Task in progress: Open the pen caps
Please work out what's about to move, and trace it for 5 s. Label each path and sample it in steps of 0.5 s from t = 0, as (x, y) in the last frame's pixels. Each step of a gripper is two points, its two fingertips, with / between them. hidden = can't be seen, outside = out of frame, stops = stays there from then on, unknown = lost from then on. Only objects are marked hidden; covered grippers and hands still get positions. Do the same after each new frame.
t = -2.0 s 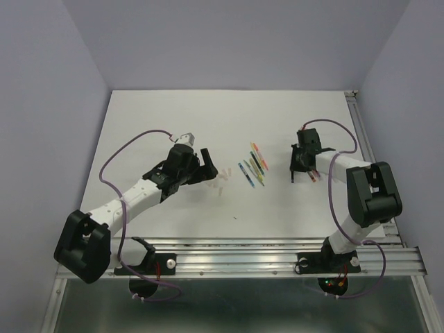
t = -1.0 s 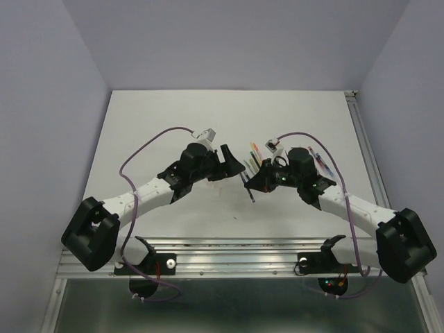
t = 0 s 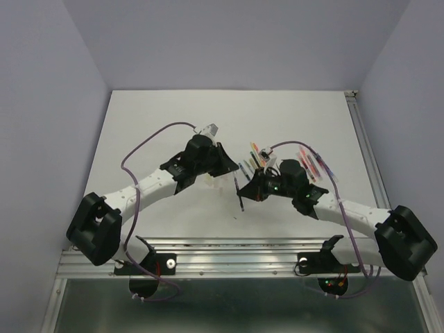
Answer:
dark purple pen: (239, 194) (240, 190) (242, 186) (244, 180) stops
red pen with orange end: (307, 167) (307, 167) (307, 167) (307, 167) (307, 167) hidden hidden (307, 167) (307, 167) (304, 168) (292, 170)
robot's left gripper: (235, 165)/(236, 164) (218, 135)/(219, 134) (203, 174)/(205, 173) (206, 181)/(208, 181) (207, 185)/(210, 184) (206, 187)/(214, 184) (203, 178)/(221, 172) (199, 177)/(218, 171) stops
robot's right gripper: (236, 196)/(236, 196) (231, 224)/(231, 224) (240, 185)/(240, 185) (243, 175)/(243, 175) (240, 176)/(244, 175) (234, 172)/(253, 165) (269, 153)/(291, 153) (286, 159)/(307, 163) (288, 161)/(309, 166) (289, 165)/(305, 168) (290, 168)/(290, 168)

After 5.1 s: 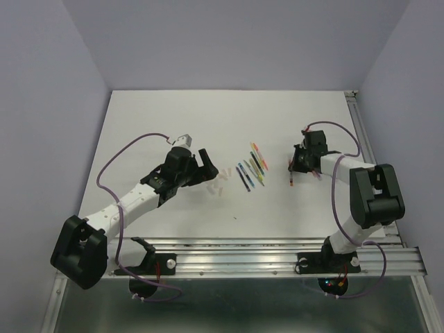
red pen with orange end: (291, 170) (259, 189) (244, 195) (238, 194) (230, 201) (227, 226) (241, 191) (251, 179) stops
robot's left gripper: (198, 176)/(217, 171) (213, 169)/(230, 166) (226, 177)/(241, 174) (232, 174)/(237, 174) (230, 174)/(232, 173) (208, 145)/(210, 144) (203, 171)/(205, 170) (212, 179)/(215, 178) (223, 177)/(228, 176) (224, 181)/(232, 180) (216, 165)/(236, 164)
robot's right gripper: (288, 169)/(288, 169) (255, 183)/(255, 183) (239, 192)/(239, 192) (233, 189)/(233, 189) (228, 192)/(228, 192) (220, 233)/(220, 233) (240, 180)/(240, 180) (251, 174)/(251, 174) (248, 173)/(253, 171) (249, 153)/(270, 150) (291, 148)/(313, 152)

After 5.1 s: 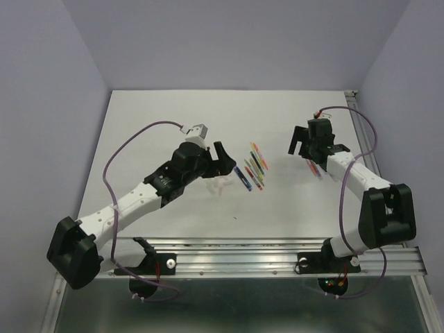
coral pink highlighter: (307, 160) (307, 160) (303, 160) (298, 161) (279, 170) (259, 184) (251, 188) (245, 195) (237, 211) (237, 215) (254, 194)
robot's left gripper: (215, 164)/(235, 163) (202, 175)/(223, 172) (201, 175)/(222, 172) (199, 174)/(220, 171) (205, 171)/(225, 169) (226, 170)/(243, 167) (236, 167)/(246, 165) (244, 167)/(244, 167) (233, 168)/(233, 168) (200, 140)/(200, 139) (222, 170)/(223, 170)
robot's right gripper: (292, 148)/(314, 153) (292, 161)/(313, 165) (293, 163)/(310, 166) (296, 162)/(297, 162) (279, 167)/(280, 167) (256, 185)/(257, 185) (249, 190)/(249, 190) (246, 190)/(246, 190) (237, 197)/(237, 197) (235, 230)/(235, 230) (258, 185)/(258, 185)

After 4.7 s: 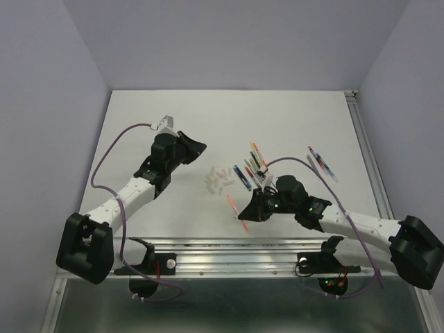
coral pink highlighter: (238, 214) (262, 184) (263, 184) (264, 185) (262, 183) (260, 179) (254, 166) (252, 166) (250, 165) (256, 156) (267, 137)
robot's left gripper: (204, 146)/(205, 146) (226, 175)/(227, 175) (229, 183)/(231, 183) (228, 185)/(231, 184) (225, 186)/(231, 185) (231, 182)/(248, 182) (247, 186)/(262, 192) (250, 188)/(261, 192) (255, 188)/(256, 188) (253, 187)/(255, 187) (250, 206)/(252, 206)
robot's right gripper: (238, 217)/(238, 216) (261, 186)/(262, 186) (263, 186)/(263, 186) (263, 187)/(263, 187) (264, 187)/(264, 187) (259, 182)/(259, 182) (254, 168)/(254, 168) (250, 168)/(251, 169) (249, 169)/(249, 169) (250, 165)/(251, 165) (266, 137)/(266, 137)

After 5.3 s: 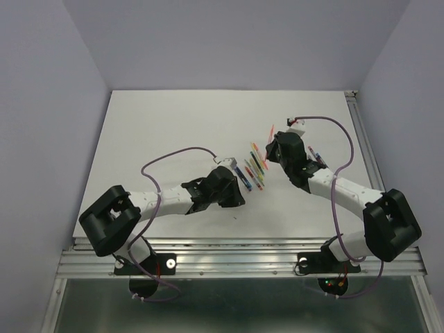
coral pink highlighter: (269, 143) (276, 162) (276, 167) (272, 169) stops
lilac highlighter: (314, 167) (314, 167) (314, 167) (314, 167) (314, 167) (314, 167) hidden (314, 167) (314, 167) (310, 166) (304, 165)
robot's left gripper: (242, 201)/(244, 201) (234, 195)/(236, 195) (231, 193)/(238, 193) (227, 190)/(242, 188) (224, 175)/(241, 174) (220, 177)/(238, 175) (220, 176)/(239, 174) (217, 175)/(239, 174) (208, 173)/(230, 172) (205, 173)/(227, 171) (204, 174)/(226, 172)
robot's right gripper: (269, 146)/(269, 146) (276, 164)/(276, 164) (276, 168)/(276, 168) (273, 173)/(274, 173) (272, 169)/(272, 169) (267, 171)/(270, 170) (264, 169)/(282, 164) (296, 156)/(319, 159) (300, 166)/(321, 169) (296, 165)/(315, 168) (297, 161)/(305, 162)

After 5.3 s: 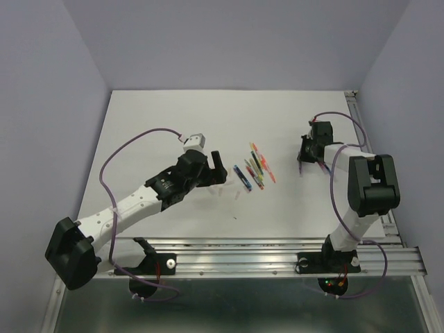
lilac highlighter: (300, 164) (277, 174) (257, 177) (253, 175) (251, 171) (256, 163) (277, 152) (274, 164) (270, 170) (264, 169) (264, 169)
robot's left gripper: (204, 174)/(226, 172) (226, 182)/(244, 185) (241, 184)/(257, 189) (247, 183)/(261, 188) (253, 184)/(254, 185) (243, 183)/(245, 183) (235, 206)/(238, 206) (226, 196)/(228, 196) (223, 197)/(232, 197) (221, 194)/(238, 194) (221, 185)/(241, 185)
robot's right gripper: (298, 159)/(298, 159) (272, 162)/(272, 162) (256, 170)/(256, 170) (257, 166)/(257, 166) (257, 164)/(257, 164) (250, 156)/(250, 156) (279, 143)/(279, 143) (277, 158)/(277, 158) (267, 161)/(267, 161) (260, 163)/(262, 162) (259, 165)/(263, 163)

